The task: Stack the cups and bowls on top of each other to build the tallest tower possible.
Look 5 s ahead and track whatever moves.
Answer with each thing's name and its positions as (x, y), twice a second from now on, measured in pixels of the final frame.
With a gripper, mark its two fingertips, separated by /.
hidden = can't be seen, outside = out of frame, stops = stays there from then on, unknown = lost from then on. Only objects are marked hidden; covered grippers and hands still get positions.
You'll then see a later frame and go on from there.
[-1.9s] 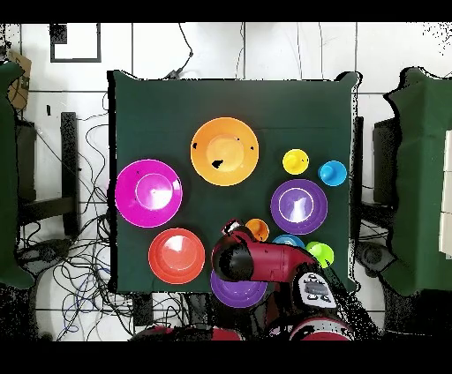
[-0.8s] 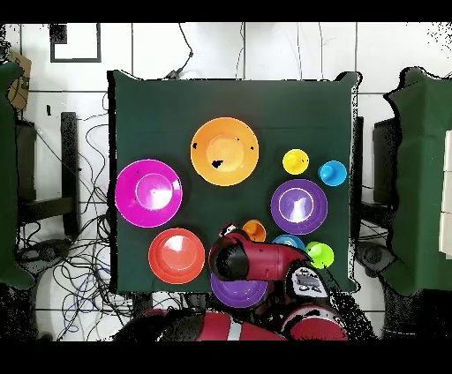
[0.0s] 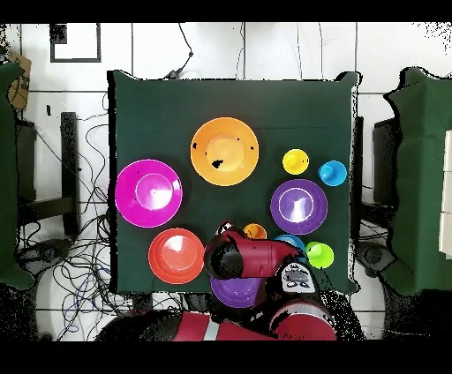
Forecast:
small orange cup: (254, 235) (253, 235) (248, 235) (247, 236) (249, 238) (249, 235) (250, 222) (247, 217) hidden hidden (233, 176)
gripper: (235, 223)/(245, 232) (236, 226)/(246, 234) (235, 229)/(245, 237) (237, 232)/(242, 236) (243, 232)/(243, 232) (243, 229)/(243, 229) (244, 216)/(244, 216) (241, 210)/(241, 210) (238, 204)/(238, 204) (236, 179)/(236, 179) (229, 155)/(229, 155)

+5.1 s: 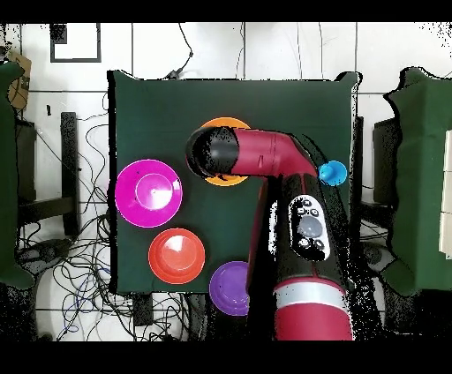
gripper: (225, 151)/(225, 151) (219, 151)/(219, 151) (218, 149)/(218, 149) (218, 154)/(218, 154) (218, 150)/(218, 150) (220, 139)/(220, 139) (220, 138)/(220, 138) (219, 140)/(219, 140) (219, 140)/(219, 140) (218, 140)/(218, 140) (216, 147)/(216, 147)

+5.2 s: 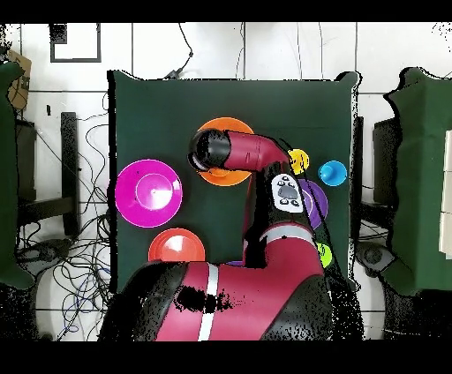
gripper: (215, 151)/(215, 151) (214, 157)/(214, 157) (215, 155)/(215, 155) (216, 154)/(216, 154) (220, 153)/(220, 153) (229, 152)/(229, 152) (239, 149)/(239, 149) (234, 150)/(234, 150) (231, 152)/(231, 152) stops

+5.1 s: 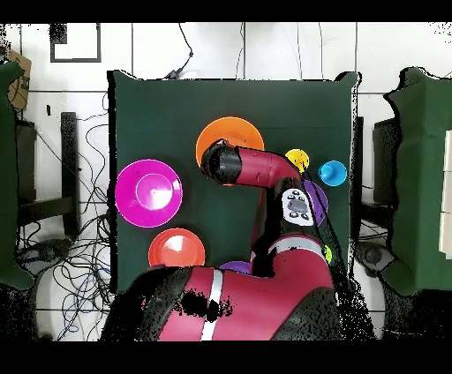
gripper: (230, 152)/(230, 152) (230, 152)/(230, 152) (230, 151)/(230, 151) (229, 148)/(229, 148) (227, 144)/(227, 144) (228, 143)/(228, 143) (228, 143)/(228, 143) (221, 140)/(230, 150) (221, 142)/(229, 152) stops

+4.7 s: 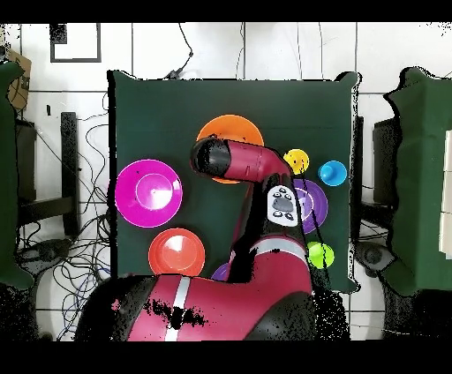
gripper: (220, 144)/(228, 154) (219, 142)/(228, 153) (218, 149)/(227, 161) (218, 162)/(227, 175) (215, 181)/(224, 193) (211, 203)/(220, 215) (220, 222)/(228, 235) (251, 236)/(259, 248) (246, 239)/(256, 249) (243, 256)/(256, 262) (251, 260)/(264, 263)

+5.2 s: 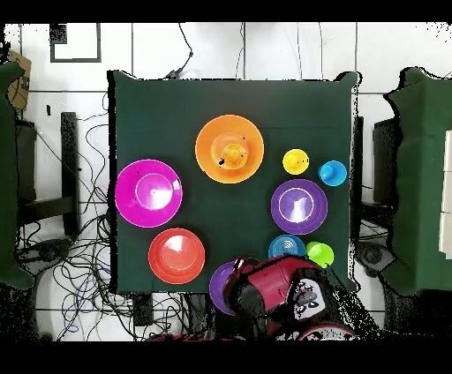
purple bowl: (237, 288) (237, 288) (237, 288) (237, 288) (237, 288) hidden hidden hidden (232, 300) hidden hidden
gripper: (251, 254)/(264, 257) (247, 243)/(259, 249) (233, 261)/(240, 273) (227, 294)/(232, 306) (221, 297)/(227, 308) (221, 293)/(227, 303) (222, 290)/(228, 301) (232, 279)/(237, 290) (236, 276)/(240, 288) (238, 260)/(243, 272) (235, 245)/(240, 256)

